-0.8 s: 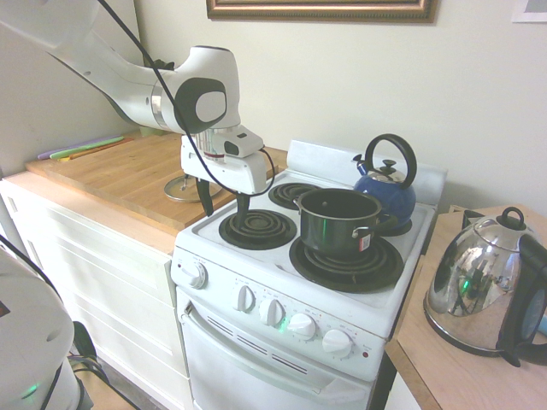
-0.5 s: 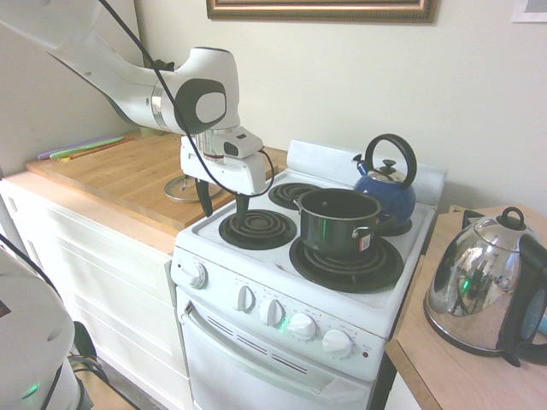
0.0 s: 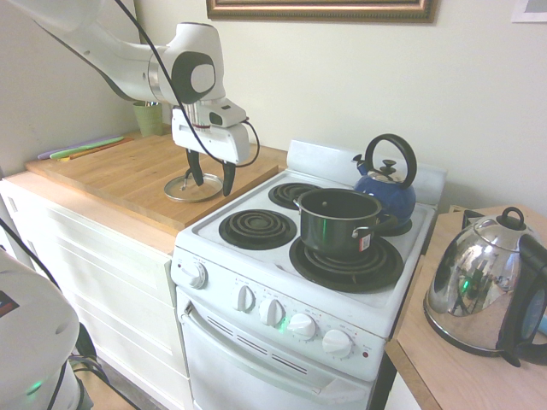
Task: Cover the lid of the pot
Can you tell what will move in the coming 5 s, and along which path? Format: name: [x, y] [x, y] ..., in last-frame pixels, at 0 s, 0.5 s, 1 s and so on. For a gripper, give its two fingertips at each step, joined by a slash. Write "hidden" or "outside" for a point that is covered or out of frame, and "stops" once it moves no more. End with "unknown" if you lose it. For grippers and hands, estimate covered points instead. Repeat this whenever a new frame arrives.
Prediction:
glass pot lid: [194, 186] [194, 186] [194, 186] [194, 186] [194, 186] [193, 186] [197, 184] [208, 171] [242, 146] [292, 142] [328, 153]
robot gripper: [200, 185]/[226, 196] [182, 159]/[206, 168] [179, 166]/[203, 173] [177, 175]/[200, 181] [180, 178]/[199, 183] [185, 178]/[197, 182] [191, 175]/[199, 179] [203, 162]/[211, 166] [238, 136]/[246, 139] [288, 130]/[297, 133] [324, 141]/[333, 145]

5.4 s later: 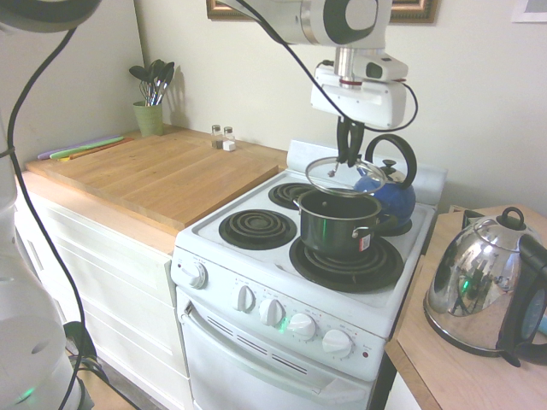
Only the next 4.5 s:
glass pot lid: [346, 175] [353, 191] [345, 193] [337, 197] [339, 199] [338, 195] [338, 194] [339, 202] stops
robot gripper: [342, 163]/[351, 167] [348, 179]/[358, 183] [342, 182]/[350, 185] [334, 186]/[342, 189] [335, 188]/[343, 192] [334, 184]/[343, 187] [334, 182]/[343, 186] [335, 190]/[344, 194] stops

